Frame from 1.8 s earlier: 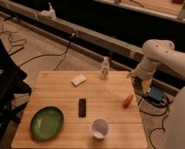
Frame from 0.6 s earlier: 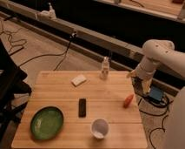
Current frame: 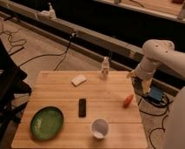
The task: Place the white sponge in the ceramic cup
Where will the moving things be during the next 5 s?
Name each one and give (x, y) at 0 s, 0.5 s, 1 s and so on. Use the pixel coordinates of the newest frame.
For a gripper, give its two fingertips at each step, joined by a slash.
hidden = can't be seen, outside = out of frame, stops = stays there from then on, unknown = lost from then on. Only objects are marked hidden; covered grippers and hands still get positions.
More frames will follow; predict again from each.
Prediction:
robot's right gripper: (131, 79)/(147, 93) (129, 76)/(145, 91) (125, 59)/(135, 79) (132, 46)/(137, 70) (132, 50)/(139, 72) (125, 56)/(141, 71) (125, 57)/(142, 71) (121, 63)/(140, 73) (105, 73)/(123, 80) (85, 73)/(101, 83) (82, 73)/(97, 83)

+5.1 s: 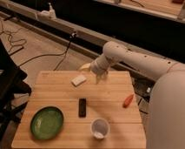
robot's right gripper: (82, 73)/(97, 83) (78, 73)/(92, 84) (75, 75)/(88, 85) (75, 75)/(87, 85) (76, 74)/(87, 85) (78, 72)/(89, 84) (76, 74)/(87, 85) (74, 74)/(84, 85) (73, 75)/(84, 85) (73, 77)/(83, 86) (77, 80)/(80, 83)

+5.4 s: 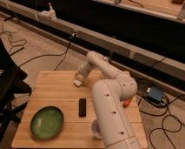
white sponge: (80, 81) (78, 77) (77, 73) (80, 76) (84, 78) (86, 80) (86, 81) (88, 84) (91, 88) (92, 89) (94, 93)
robot's right gripper: (78, 80)/(79, 80) (76, 74)/(77, 75) (76, 72)/(77, 73) (80, 74)/(81, 75) (85, 77)/(86, 78) (85, 79)/(86, 80) (85, 80)/(86, 81) (88, 83)/(89, 83) (91, 88)/(91, 88) (91, 88)/(92, 88) (93, 91)/(94, 92)

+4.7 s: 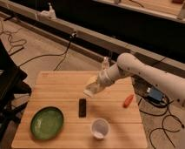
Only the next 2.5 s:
white sponge: (92, 90) (96, 96) (99, 107) (101, 114) (103, 117) (105, 120)
robot's right gripper: (91, 89)/(92, 89) (94, 94)/(95, 94) (97, 107)/(98, 107) (98, 112)/(99, 112) (99, 112)/(100, 112) (103, 115)/(104, 115)

